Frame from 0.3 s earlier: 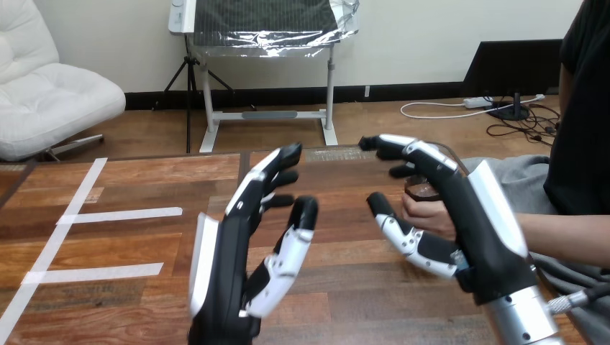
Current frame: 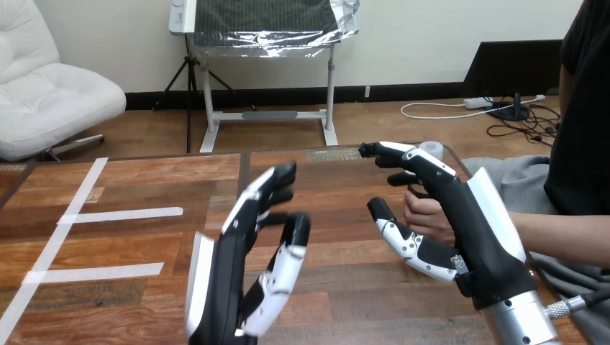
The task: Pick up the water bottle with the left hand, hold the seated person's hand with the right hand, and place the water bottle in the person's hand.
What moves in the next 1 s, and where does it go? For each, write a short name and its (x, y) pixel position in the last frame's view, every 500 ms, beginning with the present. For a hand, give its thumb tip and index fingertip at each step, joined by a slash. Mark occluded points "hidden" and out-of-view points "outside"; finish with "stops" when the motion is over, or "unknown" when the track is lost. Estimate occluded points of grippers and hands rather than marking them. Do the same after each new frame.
left robot hand: (300, 215)/(294, 166) (294, 226)/(285, 175) (295, 226)/(286, 175)

